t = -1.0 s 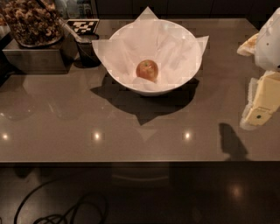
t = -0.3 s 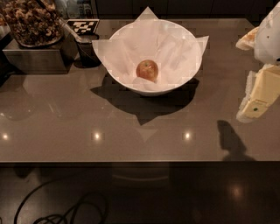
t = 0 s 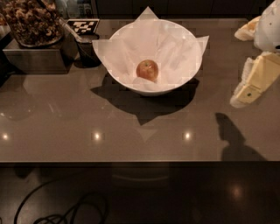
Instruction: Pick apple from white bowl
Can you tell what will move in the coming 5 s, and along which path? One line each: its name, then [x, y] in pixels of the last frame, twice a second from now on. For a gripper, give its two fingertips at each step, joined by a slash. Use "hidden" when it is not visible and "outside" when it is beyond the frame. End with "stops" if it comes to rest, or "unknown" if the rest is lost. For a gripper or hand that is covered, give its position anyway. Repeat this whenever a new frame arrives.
robot gripper: [234, 103]/[237, 35] [214, 82]/[220, 21] [203, 72]/[215, 16] [195, 69]/[215, 17] [182, 63]/[206, 17] [178, 63]/[198, 19] [169, 64]/[188, 22] [160, 65]/[175, 28] [160, 60]/[169, 35] [155, 64]/[165, 38] [153, 69]/[161, 44]

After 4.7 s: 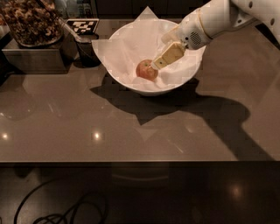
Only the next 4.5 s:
red apple: [147, 70] [147, 70] [147, 70] [147, 70] [147, 70] [147, 70] [147, 70] [148, 71] [153, 60] [157, 49]
robot gripper: [154, 66]/[163, 39] [152, 71]/[160, 46] [150, 76]/[157, 53] [148, 77]/[155, 54] [145, 77]/[153, 56] [143, 79]/[150, 58] [142, 79]/[148, 61] [143, 79]/[147, 63] [147, 68]/[153, 51] [151, 56]/[157, 39]

